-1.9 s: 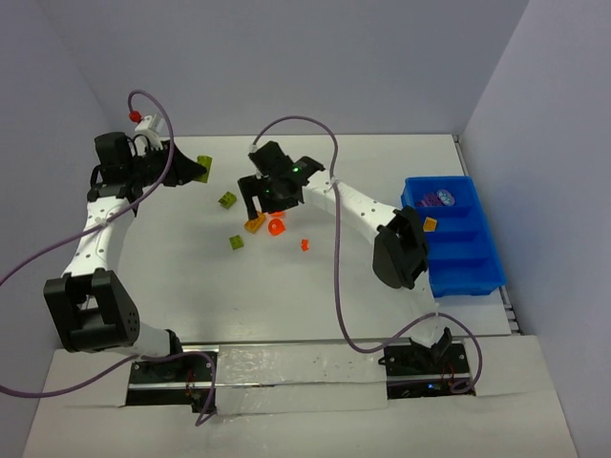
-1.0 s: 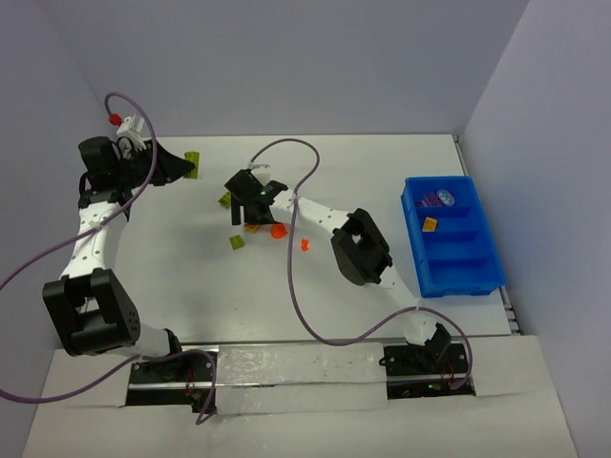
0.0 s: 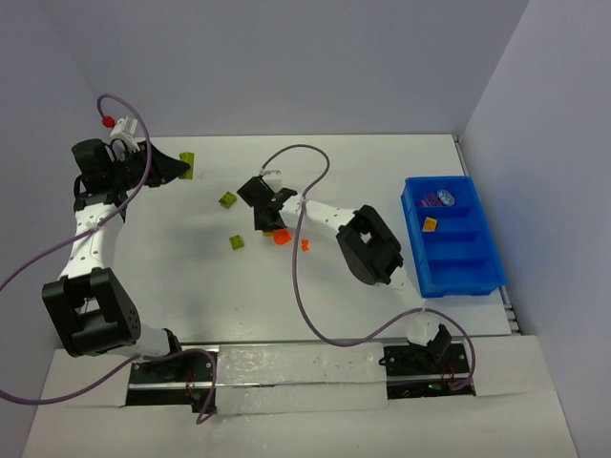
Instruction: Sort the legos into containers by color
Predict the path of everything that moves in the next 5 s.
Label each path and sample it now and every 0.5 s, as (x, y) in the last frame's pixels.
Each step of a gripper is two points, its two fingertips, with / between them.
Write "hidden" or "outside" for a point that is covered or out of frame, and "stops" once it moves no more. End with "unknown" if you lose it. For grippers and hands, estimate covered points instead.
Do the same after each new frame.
yellow rectangular lego brick: (268, 228) (350, 187) (438, 206) (444, 224) (443, 222) (443, 218) (442, 222) (444, 224) hidden hidden hidden
long green lego brick: (186, 166) (220, 173) (243, 175) (244, 177) (244, 177) (244, 177) (244, 177) (257, 199) (267, 221) (271, 229) (272, 230)
round orange lego piece: (282, 237) (291, 247) (294, 251) stops
robot's left gripper: (182, 165)/(188, 164) (205, 170)/(211, 171) (238, 173)/(244, 175) (240, 174)/(246, 176) (240, 175)/(247, 177) (240, 175)/(246, 177) (240, 175)/(246, 177) (255, 189)/(257, 193) (269, 218)/(267, 224) (273, 226)/(271, 231) (274, 225)/(273, 229)
robot's right gripper: (264, 225)/(275, 224) (303, 173)/(314, 171) (430, 200)/(442, 201) (438, 222)/(450, 223) (437, 220)/(449, 222) (436, 214)/(447, 219) (428, 210)/(451, 223) (364, 176)/(387, 170) (296, 218)/(302, 201) (277, 228)/(283, 216) (275, 228)/(277, 223)

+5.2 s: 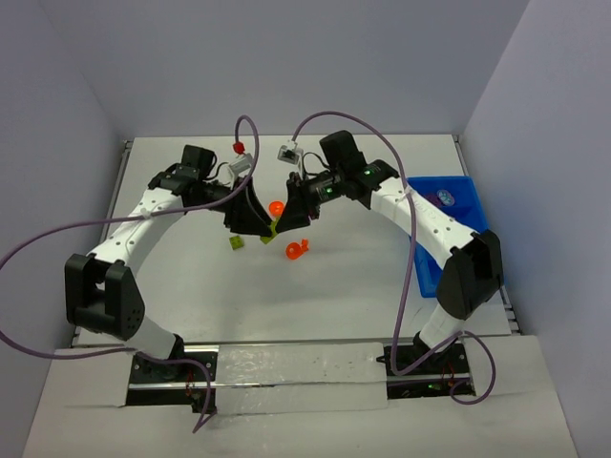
long green lego brick: (272, 230) (362, 216) (422, 225) (459, 240) (457, 244) (444, 250) (443, 253) (443, 253) (443, 253) (443, 253) hidden
medium green lego brick: hidden (227, 199) (227, 199) (227, 199) (227, 199) hidden (227, 198) (244, 195) (278, 205) (284, 214) (285, 214)
robot's left gripper: (274, 224)/(273, 233) (233, 187)/(253, 198) (210, 187)/(238, 193) (207, 185)/(235, 190) (210, 187)/(236, 194) (216, 196)/(234, 201) (226, 197)/(233, 199) (240, 180)/(247, 185) (279, 200)/(283, 207) (286, 208)/(290, 216) (285, 209)/(289, 216)
robot's right gripper: (276, 229)/(278, 224) (353, 215)/(359, 210) (441, 226)/(451, 226) (457, 239)/(468, 239) (456, 240)/(466, 241) (443, 236)/(466, 237) (433, 204)/(461, 202) (347, 182)/(368, 177) (297, 192)/(311, 193) (286, 202)/(295, 204) (283, 209)/(287, 210)

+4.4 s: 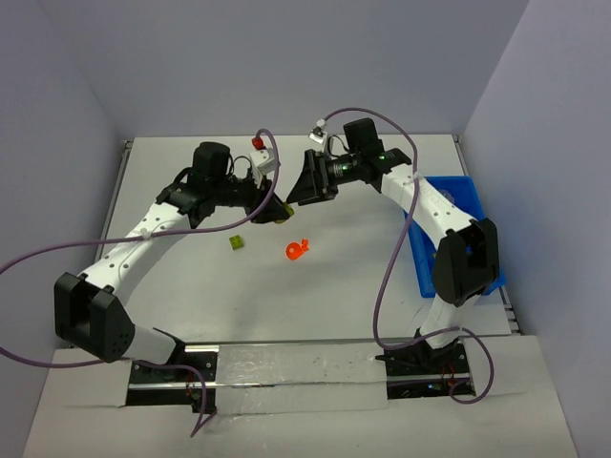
medium green lego brick: (284, 214) (285, 214) (285, 215) (408, 208) (464, 238) (465, 238) (461, 240) (462, 246) stops
small square green lego brick: (236, 242) (236, 242) (236, 242) (236, 242) (236, 242) (236, 242) (236, 242) (236, 242) hidden hidden (252, 234)
robot's left gripper: (286, 207)/(290, 215) (285, 209)/(289, 216) (279, 200)/(292, 220) (243, 202)/(263, 222) (233, 215)/(255, 233) (225, 215)/(248, 230) (218, 217)/(242, 231) (218, 228)/(240, 243) (226, 240)/(241, 253) (232, 239)/(240, 248) (244, 223)/(249, 230)
robot's right gripper: (287, 201)/(297, 203) (282, 209)/(287, 210) (285, 210)/(289, 211) (400, 189)/(404, 190) (465, 234)/(472, 235) (465, 231)/(472, 232) (459, 234)/(468, 235) (447, 227)/(473, 230) (420, 201)/(449, 200) (402, 195)/(428, 194) (346, 202)/(363, 205)

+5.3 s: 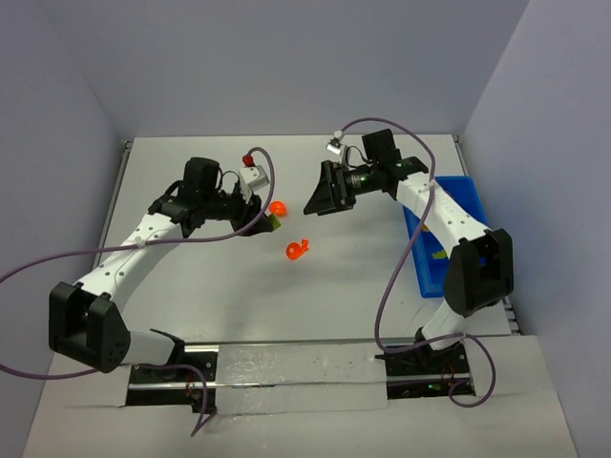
small square green lego brick: (273, 222) (284, 222) (285, 224) (287, 226) (287, 229) (392, 205) (443, 242) (451, 244) (435, 245) stops
robot's left gripper: (269, 220)/(273, 227) (279, 218)/(283, 226) (282, 220)/(286, 227) (282, 221)/(286, 228) (273, 208)/(289, 229) (230, 191)/(254, 204) (220, 190)/(247, 201) (212, 188)/(240, 194) stops
robot's right gripper: (304, 211)/(317, 212) (283, 218)/(290, 221) (282, 217)/(286, 218) (282, 221)/(286, 223) (285, 223)/(287, 224) (397, 199)/(401, 200) (442, 240)/(448, 240) (446, 237)/(452, 237) (432, 231)/(456, 231) (323, 214)/(339, 202) (283, 202)/(293, 199)

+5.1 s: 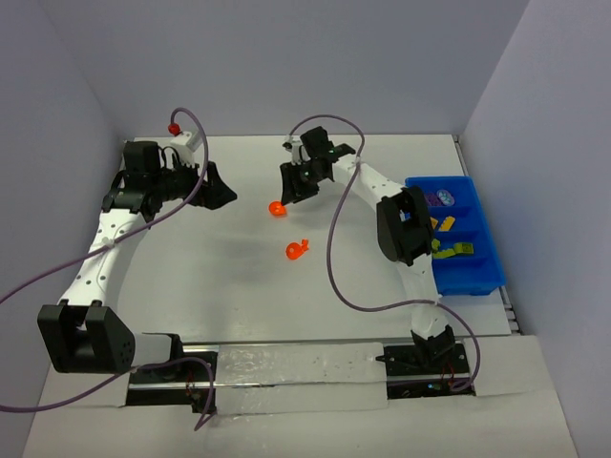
round orange lego piece: (277, 209) (277, 209) (277, 209) (289, 209) (397, 232) (445, 258) (457, 269) (460, 274) stops
robot's left gripper: (214, 187)/(236, 194) (215, 188)/(237, 195) (215, 188)/(237, 195) (213, 188)/(236, 195) (221, 190)/(245, 199) (226, 189)/(250, 199) stops
robot's right gripper: (282, 204)/(292, 202) (277, 208)/(287, 207) (278, 211)/(279, 211) (290, 202)/(290, 202) (410, 218)/(410, 218) (460, 261)/(460, 261) (460, 268)/(463, 267) (421, 227)/(449, 215) (322, 235)/(330, 224) (294, 236)/(296, 226) (291, 248)/(291, 240)

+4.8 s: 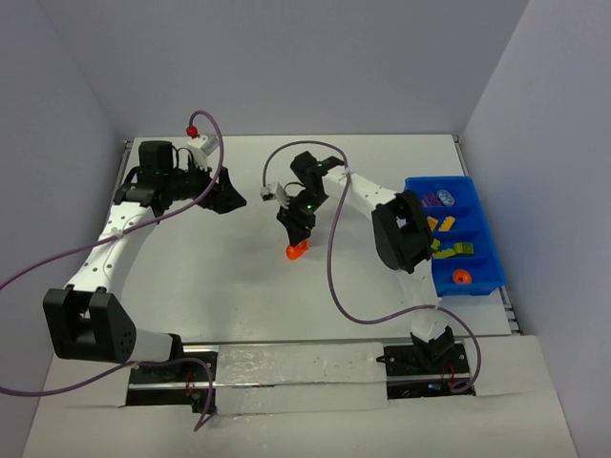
round orange lego piece: (294, 251) (293, 253) (292, 259) (288, 262) (345, 227) (435, 246) (455, 264) (451, 272) (444, 274) (441, 275) hidden
robot's left gripper: (225, 191)/(246, 201) (226, 190)/(246, 200) (226, 190)/(246, 200) (226, 190)/(246, 200) (221, 189)/(242, 197) (233, 189)/(257, 199) (232, 185)/(256, 195) (232, 185)/(256, 195) (232, 186)/(256, 195) (219, 182)/(243, 187) (217, 182)/(242, 186)
robot's right gripper: (291, 246)/(293, 237) (290, 251)/(290, 244) (290, 254)/(290, 252) (287, 256)/(287, 256) (338, 216)/(338, 216) (449, 239)/(449, 239) (463, 267)/(463, 267) (459, 264)/(459, 264) (447, 253)/(463, 248) (333, 236)/(353, 220) (303, 243)/(320, 233)

